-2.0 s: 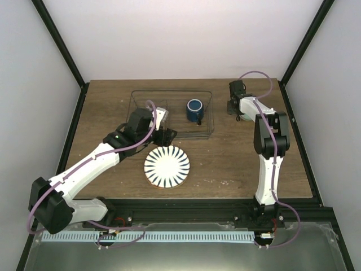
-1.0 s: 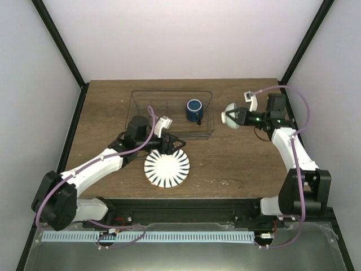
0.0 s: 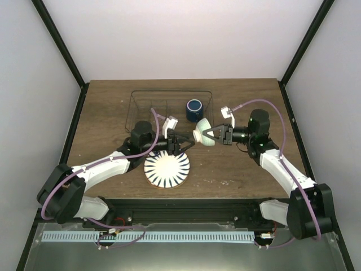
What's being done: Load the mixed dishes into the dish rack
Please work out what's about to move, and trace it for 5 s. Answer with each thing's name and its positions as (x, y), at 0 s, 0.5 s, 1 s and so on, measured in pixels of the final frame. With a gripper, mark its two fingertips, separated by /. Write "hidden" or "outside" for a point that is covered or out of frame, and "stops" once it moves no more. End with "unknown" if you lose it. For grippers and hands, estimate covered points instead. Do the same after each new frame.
pale green bowl: (204, 133) (202, 133) (202, 132) (202, 132) (202, 132) (202, 132) (202, 133) (202, 134) (193, 124) (184, 115) (179, 117)
robot's left gripper: (190, 137)/(194, 143) (191, 133)/(195, 138) (191, 133)/(195, 138) (193, 134)/(197, 138) (193, 134)/(197, 137) (193, 134)/(197, 137) (193, 135)/(196, 138) (192, 136)/(196, 138) (181, 130)/(186, 132) (172, 108)/(181, 110) (167, 119)/(176, 122)
robot's right gripper: (203, 133)/(203, 133) (201, 133)/(202, 133) (202, 133)/(202, 133) (202, 132)/(202, 132) (201, 132)/(201, 132) (201, 132)/(201, 132) (201, 134)/(201, 133) (200, 136)/(201, 134) (205, 129)/(209, 127) (214, 125)/(221, 124) (215, 126)/(223, 125)

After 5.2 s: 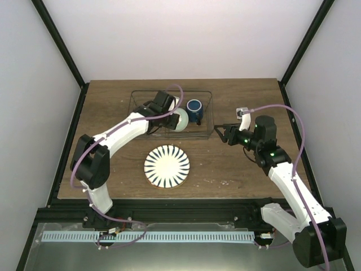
pale green bowl: (178, 120) (182, 124) (189, 126) stops
robot's left gripper: (168, 117)/(177, 121) (173, 122)/(181, 126) (181, 121)/(189, 126) (183, 121)/(191, 126) (183, 119)/(194, 126) (164, 106)/(178, 112) (135, 161)/(150, 163) (137, 168)/(151, 168) (144, 168)/(155, 167) (147, 165)/(152, 165) (151, 165)/(152, 165)
robot's right gripper: (215, 127)/(223, 125) (216, 127)/(224, 126) (216, 127)/(224, 127) (215, 128)/(223, 127) (213, 129)/(224, 128) (213, 131)/(225, 130) (208, 141)/(218, 142) (209, 144)/(217, 144) (209, 146)/(218, 146) (209, 147)/(217, 147) (208, 152)/(216, 152)

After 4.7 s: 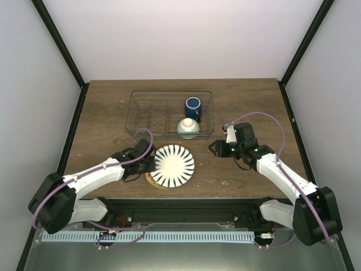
white plate with blue stripes: (172, 166) (173, 165) (174, 165) (175, 164) (174, 163) (174, 162) (174, 160) (174, 152) (176, 139) (172, 121) (167, 101)
robot's left gripper: (150, 165)/(152, 165) (152, 165)/(152, 165) (153, 164)/(153, 164) (154, 164)/(154, 164) (153, 164)/(153, 164) (150, 166)/(158, 166) (139, 168)/(155, 167) (135, 167)/(152, 166) (136, 167)/(153, 167) (139, 167)/(156, 167) (142, 169)/(158, 170)
robot's right gripper: (209, 147)/(217, 147) (207, 155)/(214, 156) (199, 159)/(205, 159) (190, 164)/(196, 164) (189, 159)/(191, 160) (189, 158)/(191, 158) (189, 154)/(190, 153) (188, 149)/(190, 148) (192, 135)/(193, 134) (190, 121)/(191, 119) (184, 95)/(186, 93)

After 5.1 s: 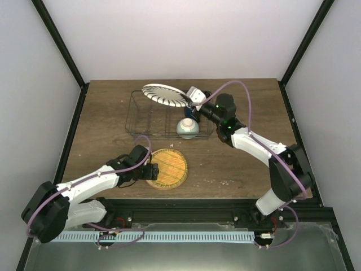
white plate with blue stripes: (166, 95) (160, 91) (161, 97) (159, 100) (159, 102) (159, 101) stops
yellow woven plate: (167, 168) (167, 168) (167, 168) (167, 168) (167, 168) (167, 168) (167, 168) (167, 168) (167, 168) (174, 170) (178, 174)
robot's left gripper: (142, 170)/(159, 171) (143, 167)/(162, 170) (144, 166)/(163, 169) (144, 166)/(163, 169) (145, 166)/(163, 169) (145, 166)/(163, 169) (140, 161)/(159, 164) (143, 163)/(160, 166) (146, 168)/(161, 170) (156, 168)/(166, 170) (160, 171)/(160, 171)
robot's right gripper: (182, 94)/(183, 92) (176, 89)/(177, 87) (175, 94)/(176, 92) (171, 94)/(172, 92) (170, 96)/(171, 94) (168, 95)/(173, 83) (184, 85)/(195, 75) (194, 122)/(205, 115) (204, 135)/(216, 131) (204, 140)/(215, 135) (204, 142)/(215, 137)

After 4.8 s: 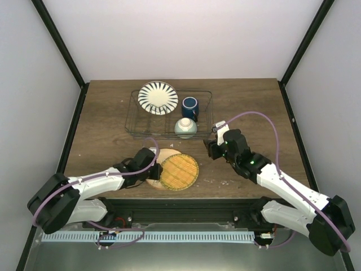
yellow woven plate: (179, 172) (177, 178) (177, 178) (177, 178) (176, 177) (175, 177) (173, 177) (182, 165) (187, 135) (176, 113) (165, 108)
robot's left gripper: (160, 169)/(162, 170) (158, 171)/(159, 171) (158, 167)/(158, 167) (159, 167)/(159, 167) (159, 167)/(159, 167) (158, 168)/(158, 168) (160, 169)/(160, 169) (152, 160)/(163, 162) (134, 156)/(154, 156) (131, 157)/(151, 156) (129, 160)/(149, 159)
robot's right gripper: (204, 141)/(215, 136) (200, 148)/(213, 145) (195, 161)/(207, 159) (193, 172)/(203, 170) (189, 175)/(196, 172) (189, 177)/(194, 176) (188, 176)/(189, 175) (194, 162)/(195, 162) (204, 138)/(205, 138) (193, 111)/(194, 110) (174, 97)/(174, 96)

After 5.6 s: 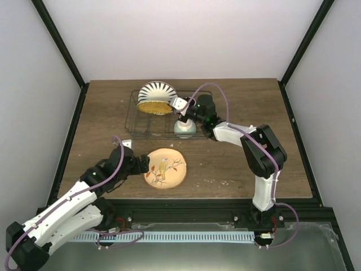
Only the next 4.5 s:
peach plate with bird design: (165, 169) (165, 169) (165, 169) (165, 169) (165, 169) (165, 169) (166, 169) (168, 169) (173, 172) (173, 176)
robot's left gripper: (129, 160)/(149, 158) (129, 160)/(149, 159) (130, 161)/(149, 160) (129, 164)/(149, 162) (130, 166)/(150, 164) (135, 169)/(152, 164) (147, 166)/(158, 162) (151, 168)/(155, 166) (157, 170)/(158, 169) (156, 172)/(157, 171)
robot's right gripper: (169, 104)/(170, 102) (168, 107)/(169, 106) (168, 109)/(169, 106) (170, 107)/(176, 98) (187, 114)/(197, 107) (202, 132)/(213, 128) (206, 138)/(217, 134) (207, 142)/(218, 139) (206, 152)/(216, 150) (198, 164)/(209, 163)

